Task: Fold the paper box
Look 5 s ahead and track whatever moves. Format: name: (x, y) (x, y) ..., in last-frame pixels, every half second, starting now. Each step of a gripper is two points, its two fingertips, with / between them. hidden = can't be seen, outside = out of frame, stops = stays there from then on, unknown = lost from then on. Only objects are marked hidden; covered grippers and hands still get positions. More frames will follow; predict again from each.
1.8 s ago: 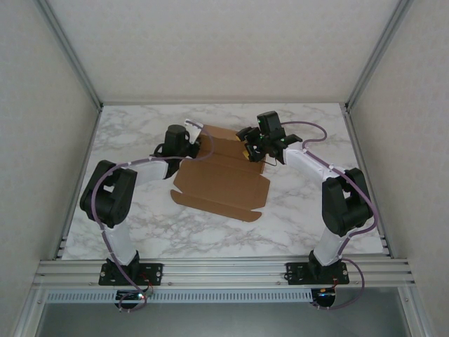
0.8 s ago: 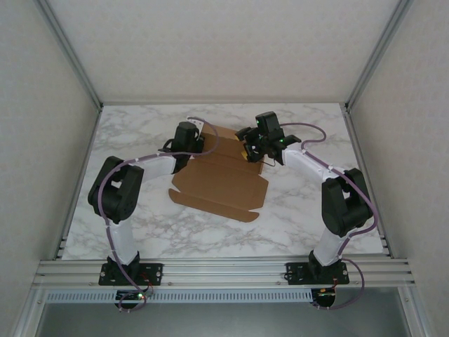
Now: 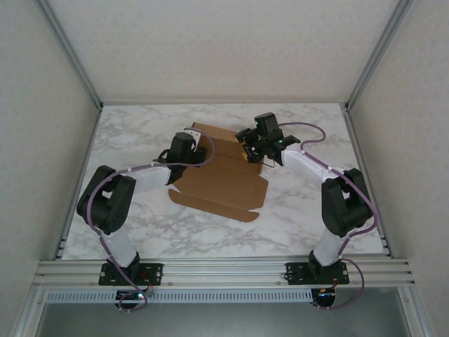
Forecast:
brown cardboard box: (220, 172) (220, 172) (220, 172) (220, 172) (220, 171) (220, 171) (220, 171) (220, 163) (221, 153) (221, 146) (221, 144)
robot's left gripper: (189, 146)/(202, 150) (181, 130)/(194, 132) (176, 130)/(189, 129) (182, 131)/(192, 129) (178, 127)/(191, 125) (156, 121)/(171, 117) (153, 147)/(169, 143) (146, 145)/(162, 141) (143, 146)/(160, 141) (125, 146)/(143, 139) (120, 147)/(137, 139)
robot's right gripper: (237, 140)/(243, 152) (237, 141)/(244, 153) (236, 141)/(243, 153) (233, 141)/(243, 155) (233, 146)/(244, 156) (241, 134)/(250, 137) (247, 127)/(253, 128) (252, 133)/(259, 134) (255, 132)/(262, 134) (264, 152)/(271, 156) (248, 153)/(260, 156)

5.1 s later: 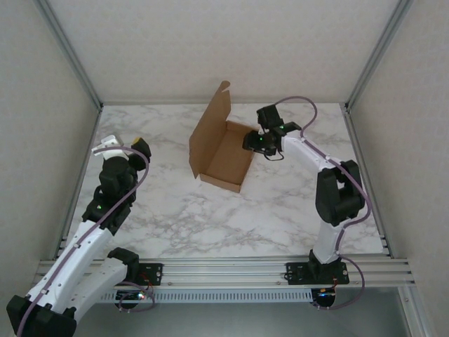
brown cardboard box: (221, 144) (218, 143) (214, 142) (213, 142) (213, 138) (218, 140) (226, 149) (230, 152) stops
robot's left gripper: (119, 147)/(137, 139) (116, 147)/(134, 138) (115, 147)/(133, 138) (114, 147)/(133, 138) (115, 147)/(134, 138) (116, 148)/(135, 138) (117, 148)/(137, 138) (117, 148)/(138, 138) (117, 149)/(138, 139) (118, 148)/(141, 135) (138, 132)/(162, 123)
robot's right gripper: (247, 146)/(259, 149) (251, 171)/(260, 174) (218, 193)/(231, 197) (239, 139)/(257, 136) (247, 143)/(255, 139) (253, 149)/(255, 148) (263, 173)/(272, 170) (261, 166)/(271, 165) (267, 172)/(271, 171) (264, 151)/(279, 150) (266, 136)/(282, 131)

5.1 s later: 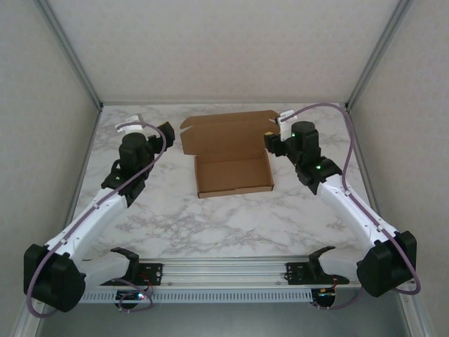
robot's left gripper: (140, 132)/(164, 123) (143, 136)/(166, 127) (142, 134)/(164, 125) (146, 136)/(167, 127) (147, 136)/(167, 127) (149, 136)/(165, 124) (170, 135)/(182, 125) (172, 140)/(182, 129) (175, 143)/(185, 132) (147, 142)/(164, 131) (153, 143)/(175, 147)
robot's right gripper: (270, 134)/(286, 128) (293, 133)/(308, 129) (286, 140)/(300, 133) (279, 142)/(292, 133) (273, 128)/(284, 119) (265, 132)/(273, 124) (266, 130)/(270, 127) (265, 129)/(266, 129) (264, 131)/(264, 131) (268, 132)/(268, 132) (267, 132)/(268, 132)

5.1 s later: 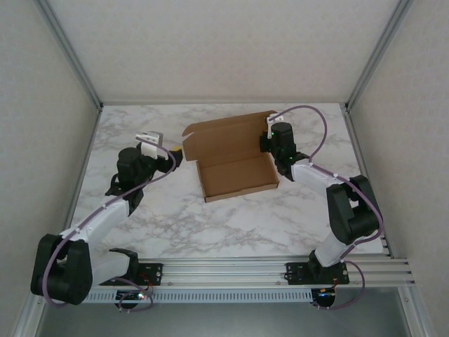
brown cardboard box: (232, 155) (232, 155) (231, 155) (232, 154) (229, 156) (230, 164) (230, 171) (231, 176) (231, 179) stops
robot's left gripper: (158, 141)/(178, 147) (175, 139)/(191, 149) (186, 138)/(189, 140) (194, 137)/(197, 137) (190, 137)/(194, 136) (190, 154)/(195, 154) (190, 161)/(196, 161) (192, 166)/(197, 166) (191, 175)/(197, 175) stops
robot's right gripper: (267, 132)/(268, 132) (267, 132)/(268, 132) (267, 133)/(268, 133) (267, 136)/(268, 136) (264, 137)/(267, 138) (264, 146)/(266, 147) (263, 150)/(265, 150) (264, 155)/(266, 156) (265, 164)/(268, 164) (264, 168)/(272, 169) (277, 166)/(287, 167)

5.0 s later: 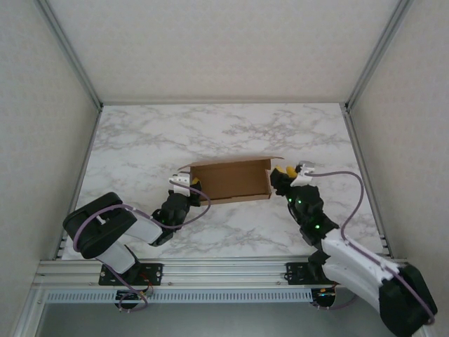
robot's left gripper: (191, 178)/(196, 178) (191, 178)/(196, 178) (190, 175)/(202, 177) (187, 182)/(201, 185) (173, 181)/(186, 184) (152, 162)/(169, 158) (174, 154)/(193, 152) (207, 173)/(208, 173) (213, 191)/(213, 191) (211, 199)/(212, 199) (204, 173)/(209, 172)
robot's right gripper: (276, 167)/(287, 168) (284, 134)/(292, 135) (251, 153)/(258, 154) (252, 162)/(260, 163) (252, 160)/(260, 162) (250, 165)/(259, 166) (251, 181)/(260, 182) (256, 179)/(260, 179) (265, 186)/(265, 186) (267, 194)/(267, 194) (270, 185)/(275, 186)

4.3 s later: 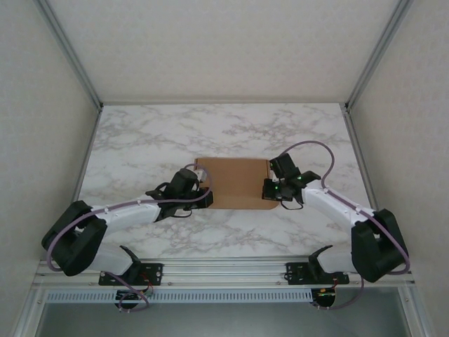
robot's left gripper: (212, 197)/(212, 197) (209, 185)/(210, 185) (193, 177)/(203, 175) (192, 180)/(202, 178) (181, 184)/(197, 181) (187, 179)/(201, 176) (188, 178)/(201, 174) (191, 177)/(201, 174) (186, 183)/(199, 180) (192, 177)/(198, 176) (192, 177)/(197, 175)
robot's right gripper: (267, 193)/(267, 193) (272, 189)/(272, 189) (266, 185)/(276, 186) (262, 180)/(271, 182) (262, 179)/(271, 181) (262, 180)/(271, 181) (262, 180)/(271, 181) (263, 181)/(271, 182) (261, 182)/(269, 183) (259, 185)/(268, 186) (265, 165)/(279, 173)

